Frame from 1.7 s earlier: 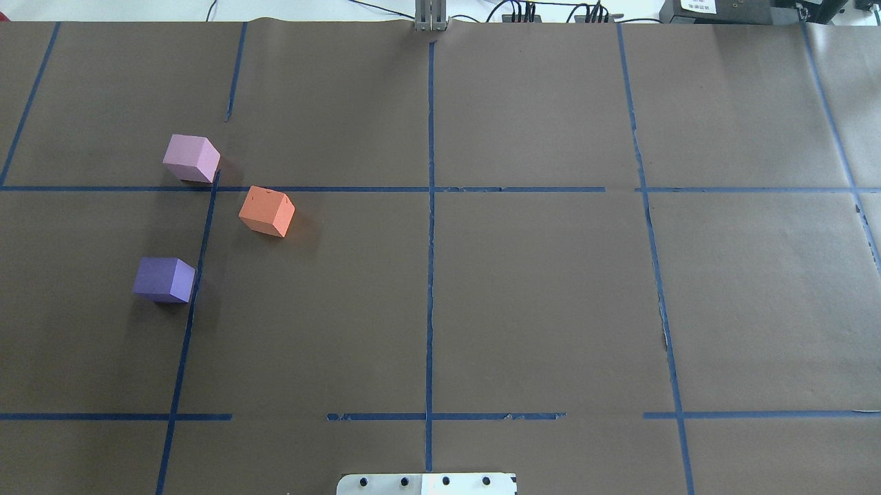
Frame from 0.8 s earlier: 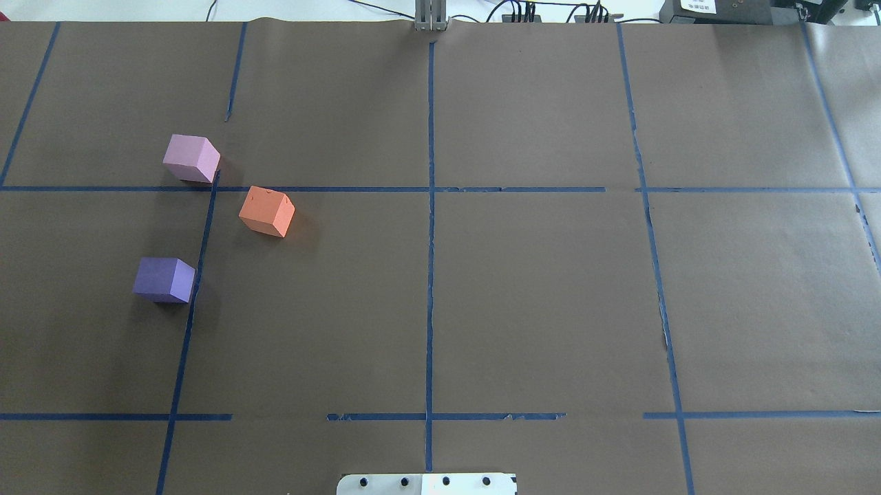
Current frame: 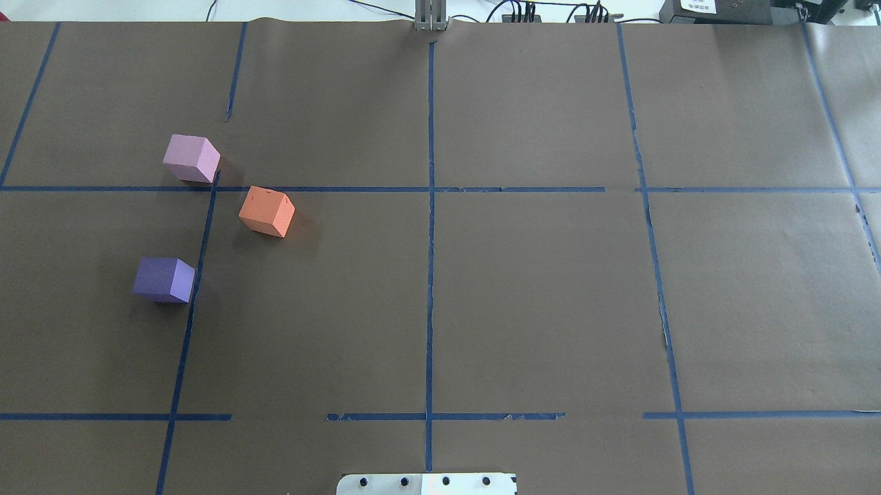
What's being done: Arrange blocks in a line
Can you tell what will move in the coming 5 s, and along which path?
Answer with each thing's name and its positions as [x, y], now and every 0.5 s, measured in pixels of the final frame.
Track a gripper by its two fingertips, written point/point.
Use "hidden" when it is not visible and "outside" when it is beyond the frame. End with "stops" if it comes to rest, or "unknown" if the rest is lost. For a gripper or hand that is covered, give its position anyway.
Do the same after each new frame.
orange block: [267, 212] [267, 212] [267, 212] [267, 212] [267, 212] [267, 212] [267, 212] [267, 212] [268, 213] [230, 175] [158, 156]
robot's left gripper: outside [24, 147]/[71, 157] [111, 158]/[159, 170] [181, 177]/[227, 190] [224, 181]/[269, 192] [238, 195]/[282, 206] [241, 203]/[285, 215] [244, 206]/[286, 218] [254, 211]/[283, 219] [222, 167]/[251, 173] [126, 146]/[157, 152]

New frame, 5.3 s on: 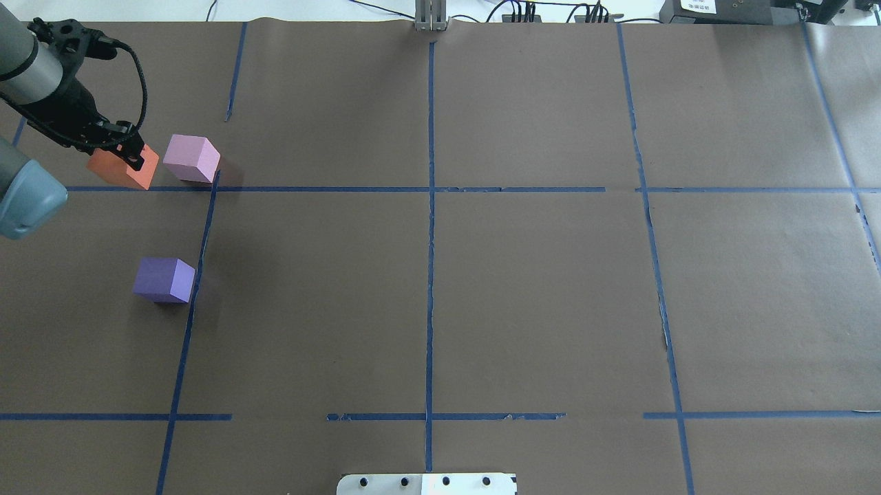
orange block: [124, 164] [143, 193] [165, 208] [175, 218] stops
robot's left gripper: [109, 161]/[140, 168] [128, 195]/[157, 199] [154, 208]/[182, 211] [163, 218]/[190, 222] [162, 221]/[190, 224] [167, 219]/[194, 222] [165, 220]/[191, 223] [163, 221]/[189, 224] [156, 218]/[195, 222] [141, 200]/[187, 203] [88, 152]/[140, 151]

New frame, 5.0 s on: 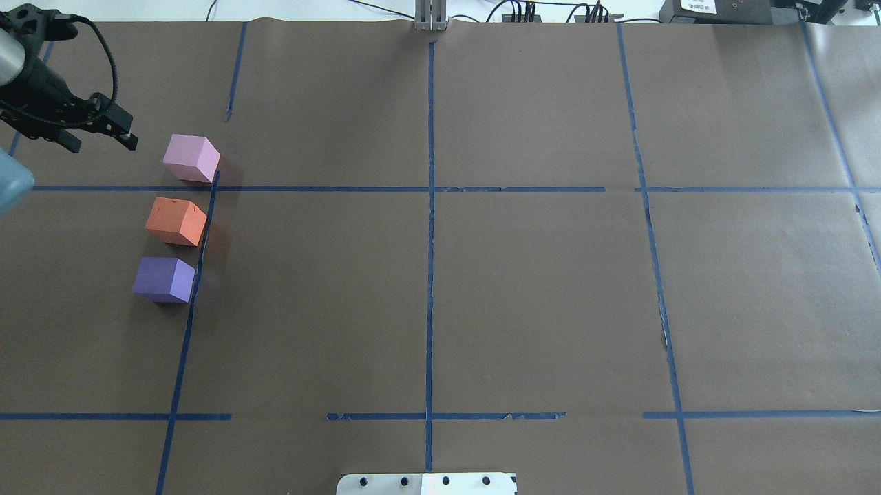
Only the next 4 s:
robot's left gripper: [80, 148]/[133, 146] outside/[36, 119] outside outside outside outside outside stops

